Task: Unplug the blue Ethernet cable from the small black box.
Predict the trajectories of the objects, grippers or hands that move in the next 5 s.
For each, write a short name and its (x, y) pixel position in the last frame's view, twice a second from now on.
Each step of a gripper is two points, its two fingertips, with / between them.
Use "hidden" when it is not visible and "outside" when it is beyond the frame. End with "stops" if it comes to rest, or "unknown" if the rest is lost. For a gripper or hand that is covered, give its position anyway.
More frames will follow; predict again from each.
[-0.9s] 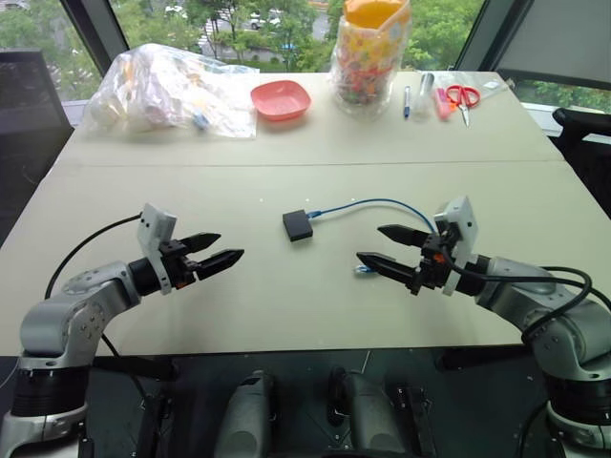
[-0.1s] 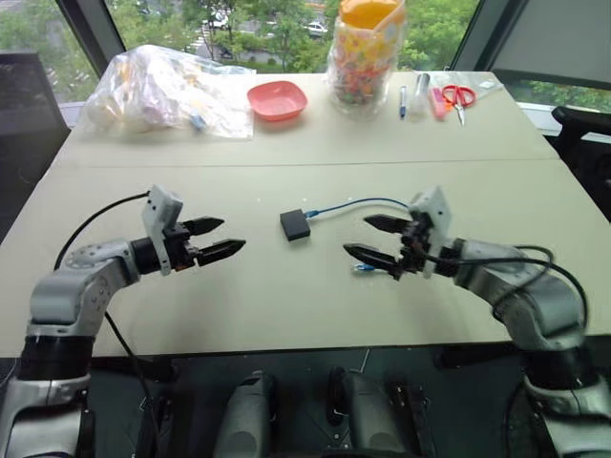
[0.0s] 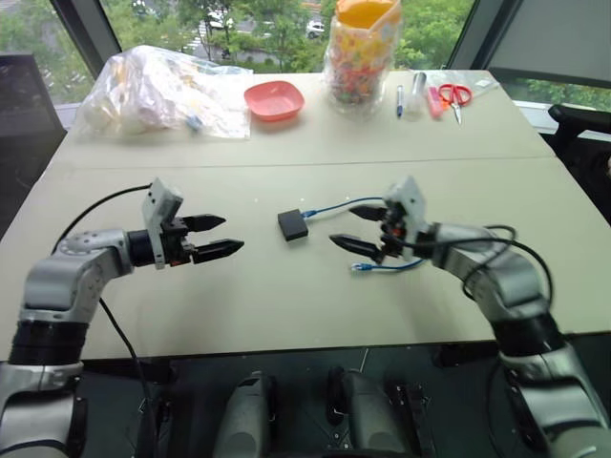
small black box: (293, 225) (288, 226) (276, 225) (282, 218) (274, 216) (265, 216) (274, 136) (266, 104) (263, 122) (251, 129) (276, 132)
blue Ethernet cable: (383, 229) (377, 228) (368, 228) (368, 224) (364, 226) (360, 226) (368, 186) (358, 159) (352, 166) (349, 166) (378, 167)
left gripper: (244, 243)/(226, 219) (241, 253)/(220, 229) (237, 245)/(214, 223) (246, 209)/(225, 191) (239, 221)/(216, 204) (229, 229)/(204, 214) (253, 145)/(236, 140) (288, 120)/(271, 114) (278, 124)/(270, 121) (268, 129)/(261, 126) (293, 132)/(286, 129)
right gripper: (329, 237)/(348, 209) (306, 226)/(322, 204) (292, 223)/(298, 212) (306, 214)/(317, 200) (290, 217)/(295, 207) (279, 216)/(281, 210) (289, 123)/(289, 130) (284, 93)/(285, 100) (281, 105)/(281, 114) (303, 159)/(324, 138) (299, 131)/(310, 133)

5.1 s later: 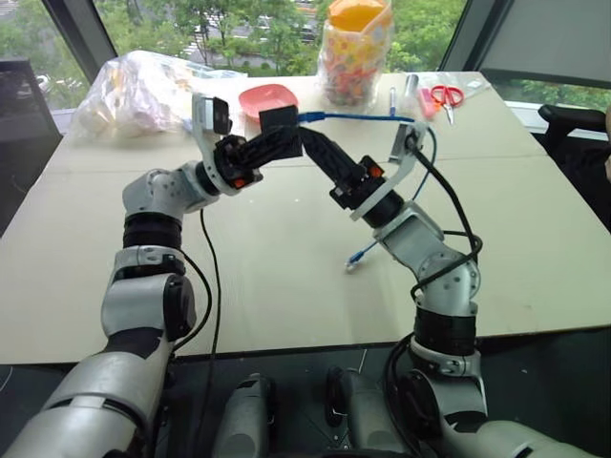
small black box: (281, 133) (284, 140) (286, 148) (286, 146) (283, 140) (283, 145) (282, 147) (265, 148) (308, 175) (316, 188) (309, 204)
blue Ethernet cable: (384, 167) (386, 172) (386, 177) (386, 176) (380, 173) (378, 175) (377, 177) (425, 192) (426, 224) (432, 232) (433, 232)
left gripper: (298, 133)/(291, 130) (304, 139)/(297, 136) (305, 147)/(299, 144) (305, 145)/(299, 142) (302, 140)/(296, 137) (302, 143)/(295, 140) (301, 145)/(294, 142) (282, 151)/(275, 148) (323, 181)/(313, 173) (336, 192)/(320, 182) (341, 207)/(316, 194)
right gripper: (298, 126)/(307, 133) (304, 116)/(307, 124) (300, 122)/(304, 130) (299, 123)/(303, 129) (295, 124)/(300, 128) (299, 125)/(303, 129) (299, 132)/(303, 134) (369, 134)/(374, 133) (382, 182)/(407, 187) (364, 206)/(393, 209) (368, 203)/(398, 208)

